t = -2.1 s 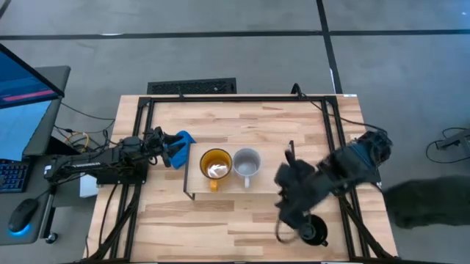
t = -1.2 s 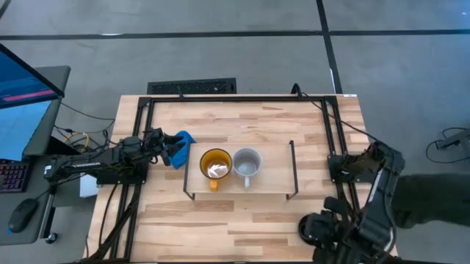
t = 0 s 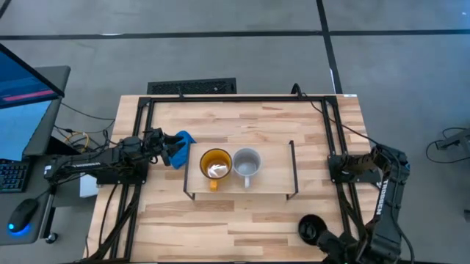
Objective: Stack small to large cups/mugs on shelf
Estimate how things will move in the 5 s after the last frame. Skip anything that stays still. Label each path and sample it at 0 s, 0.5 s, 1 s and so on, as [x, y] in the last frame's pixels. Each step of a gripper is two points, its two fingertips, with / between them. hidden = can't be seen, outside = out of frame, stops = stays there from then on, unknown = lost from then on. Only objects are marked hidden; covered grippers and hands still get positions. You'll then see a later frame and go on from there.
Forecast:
black mug: [313, 230] [313, 230] [313, 230] [312, 230] [311, 228] [309, 224] [308, 222] [304, 217] [303, 216] [301, 222] [295, 226]
robot's right gripper: outside/[325, 263] [329, 255]/[336, 247] [328, 258]/[335, 251] [326, 254]/[333, 248] [323, 246]/[330, 241] [317, 243]/[322, 239] [314, 241]/[319, 238] [307, 235]/[315, 231] [309, 234]/[311, 233] [309, 240]/[311, 238] [302, 248]/[305, 246]

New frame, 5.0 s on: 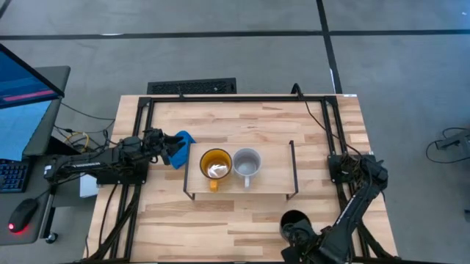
black mug: [295, 226] [284, 220] [275, 205] [270, 197] [270, 194] [273, 187] [276, 177] [276, 170] [276, 168] [277, 165] [278, 163]
robot's right gripper: [302, 248]/[305, 246] [291, 243]/[294, 241] [282, 228]/[285, 226] [273, 216]/[276, 215] [273, 215]/[276, 213] [277, 210]/[281, 209] [280, 198]/[283, 197] [278, 191]/[281, 190] [280, 190]/[284, 189] [280, 186]/[283, 185] [278, 184]/[283, 183]

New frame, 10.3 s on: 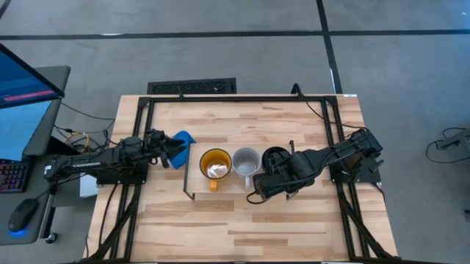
robot's left gripper: [185, 141]/[186, 146] [185, 141]/[186, 146] [185, 141]/[186, 146] [185, 141]/[186, 145] [183, 135]/[184, 139] [177, 125]/[180, 130] [171, 116]/[176, 121] [167, 112]/[172, 116] stops
robot's right gripper: [271, 184]/[280, 182] [268, 185]/[278, 182] [269, 158]/[276, 152] [296, 135]/[299, 124] [316, 129]/[318, 119] [316, 131]/[316, 122] [302, 135]/[303, 127] [297, 131]/[299, 124] stops

